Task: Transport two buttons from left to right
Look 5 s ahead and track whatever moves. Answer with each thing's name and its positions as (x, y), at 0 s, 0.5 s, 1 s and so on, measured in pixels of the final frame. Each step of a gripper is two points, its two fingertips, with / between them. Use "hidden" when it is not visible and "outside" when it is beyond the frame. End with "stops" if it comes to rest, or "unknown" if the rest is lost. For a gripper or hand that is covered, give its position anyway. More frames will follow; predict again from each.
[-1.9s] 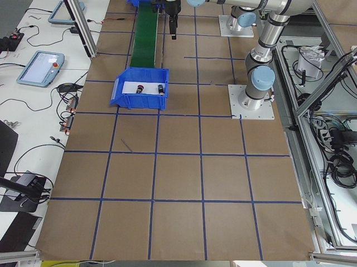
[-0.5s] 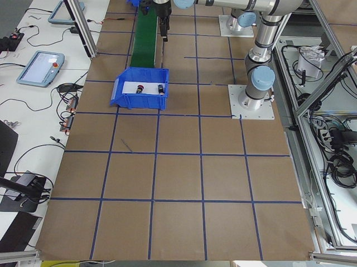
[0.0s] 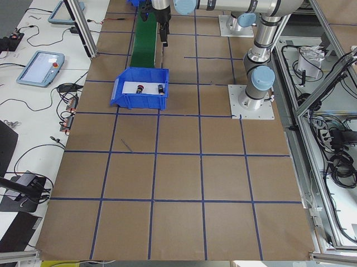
red push button: (139, 89) (139, 89) (139, 89) (139, 89) (139, 89) (141, 77) (142, 64) (143, 56) (143, 57) (143, 58) hidden
robot's left gripper: (166, 45)/(168, 34) (151, 64)/(157, 53) (137, 77)/(149, 70) (134, 89)/(148, 86) (138, 93)/(150, 90) (137, 85)/(142, 84) (139, 67)/(142, 64) (144, 55)/(145, 51) (145, 58)/(146, 54) (144, 59)/(145, 52) (144, 56)/(147, 46)

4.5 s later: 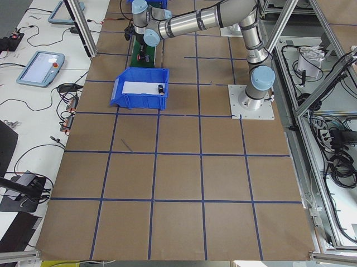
red push button: (143, 58) hidden hidden hidden hidden hidden hidden hidden hidden hidden (145, 44)
yellow push button: (161, 90) (161, 90) (161, 90) (161, 90) (160, 90) (160, 90) (157, 87) (152, 82) (146, 77) (145, 65) (144, 53)
robot's left gripper: (143, 59)/(145, 52) (144, 56)/(148, 46) (149, 69)/(157, 59) (152, 82)/(155, 71) (158, 92)/(159, 80) (160, 95)/(160, 84) (161, 98)/(160, 87) (158, 95)/(158, 86) (144, 78)/(147, 68) (137, 54)/(147, 48) (138, 46)/(149, 45)

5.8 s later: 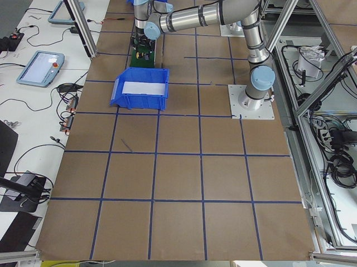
red push button: (145, 43) (145, 41) (145, 40) (146, 39) (146, 37) (146, 36) (146, 35) (146, 34) (146, 32) stops
yellow push button: (143, 55) (143, 55) (143, 55) (143, 57) (142, 59) (140, 57) (137, 55) (137, 54) (137, 53) (138, 51) (138, 50)
robot's left gripper: (138, 54)/(149, 56) (138, 61)/(148, 63) (137, 57)/(148, 60) (138, 51)/(150, 54) (137, 52)/(151, 55) (137, 48)/(151, 51) (145, 40)/(160, 38) (159, 40)/(168, 33) (168, 48)/(169, 38) (168, 45)/(167, 35) (169, 44)/(168, 33)
robot's right gripper: outside outside outside outside outside outside (169, 0)/outside (167, 0)/outside (164, 2)/outside (160, 9)/(161, 2) (156, 19)/(156, 11)

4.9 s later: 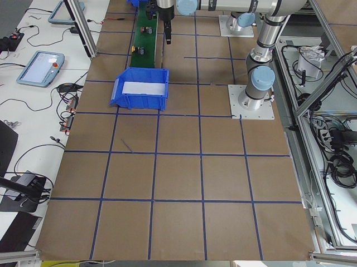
yellow push button: (138, 50) (138, 49) (138, 47) (138, 46) (138, 45) (139, 43) (139, 42) (139, 41) (139, 39) stops
robot's right gripper: (156, 19)/(157, 11) (154, 23)/(155, 16) (150, 29)/(152, 21) (149, 34)/(151, 27) (151, 27)/(152, 25) (148, 17)/(148, 15) outside outside outside outside outside

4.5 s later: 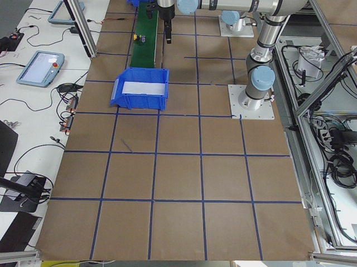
yellow push button: (139, 38) (140, 36) (140, 35) (140, 34) (140, 33) (140, 32) (140, 30) (141, 29) (141, 27) (141, 26) hidden
robot's right gripper: outside outside outside outside outside (142, 2)/outside (148, 19)/(147, 11) (149, 29)/(148, 21) (147, 31)/(147, 25) (145, 26)/(145, 23) (146, 8)/(146, 5)

